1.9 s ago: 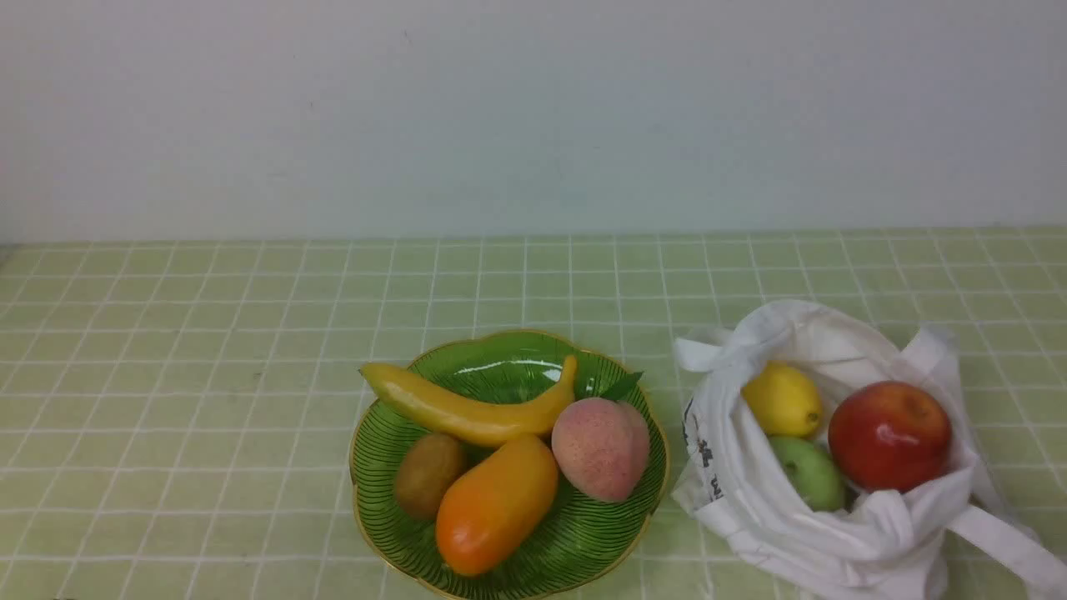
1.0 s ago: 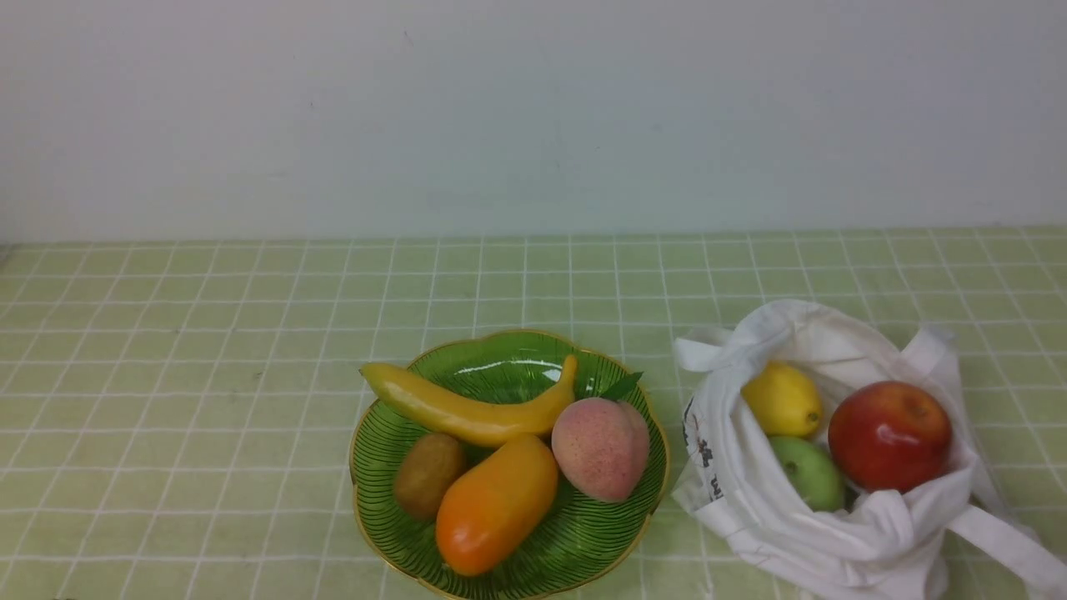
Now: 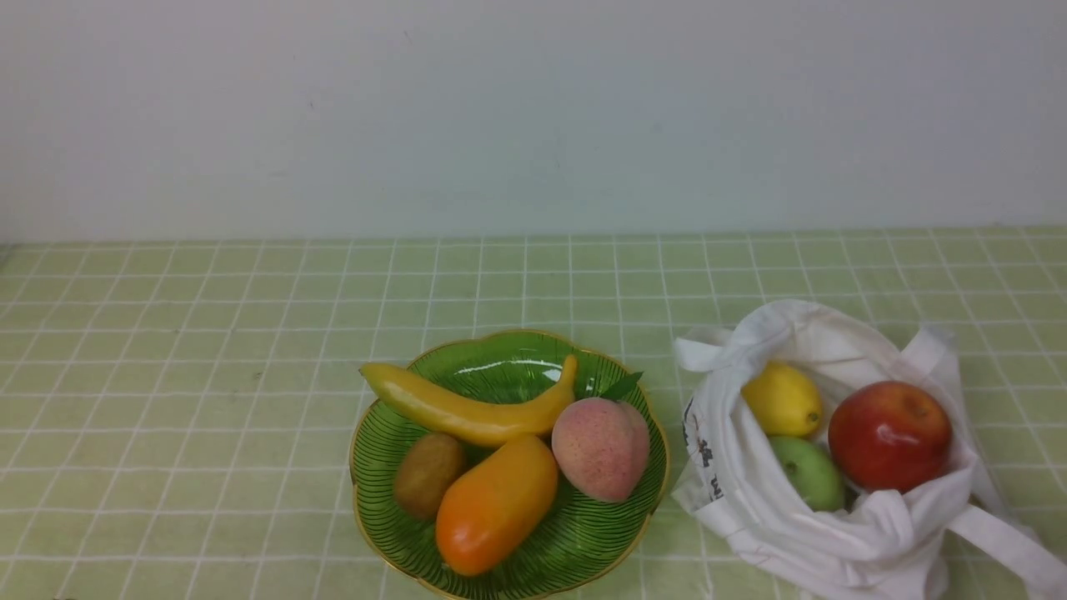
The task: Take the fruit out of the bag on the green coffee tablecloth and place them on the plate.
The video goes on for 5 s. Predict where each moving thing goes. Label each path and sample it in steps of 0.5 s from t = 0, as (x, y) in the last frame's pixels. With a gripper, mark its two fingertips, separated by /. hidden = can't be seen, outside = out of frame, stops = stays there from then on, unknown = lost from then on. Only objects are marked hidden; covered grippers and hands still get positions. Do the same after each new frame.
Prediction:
red apple: (890, 435) (890, 435) (890, 435) (890, 435) (890, 435) (890, 435) (890, 437) (887, 448) (897, 412) (760, 327) (573, 381)
robot's right gripper: outside outside outside (994, 420)/(1005, 419) (904, 393)/(978, 387) (866, 417)/(953, 416) (864, 422)/(949, 416) (862, 435)/(935, 431) (870, 391)/(940, 382) (742, 303)/(799, 294) (511, 406)/(561, 365)

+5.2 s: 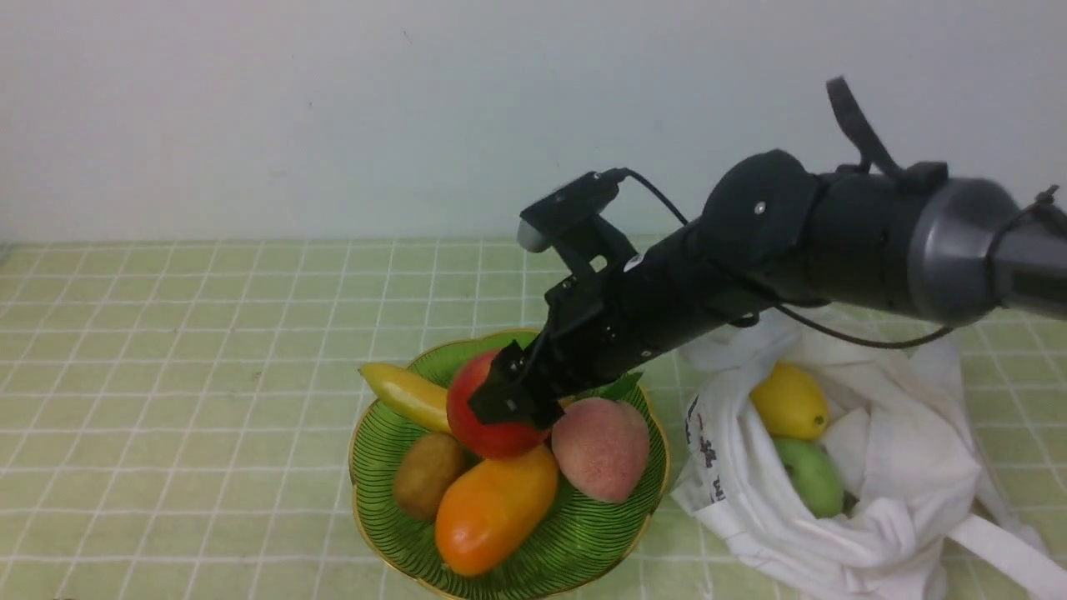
red apple: (499, 403) (492, 413) (486, 423) (493, 433) (500, 442) stops
yellow banana: (473, 412) (473, 412) (473, 412) (479, 401) (485, 390) stops
orange mango: (497, 505) (504, 516) (510, 526) (512, 534) stops
robot's right gripper: (481, 404)/(531, 360) (471, 426)/(521, 386) (466, 421)/(521, 377) (462, 422)/(521, 379) (588, 266)/(619, 253) (872, 206)/(872, 206) outside outside outside outside outside

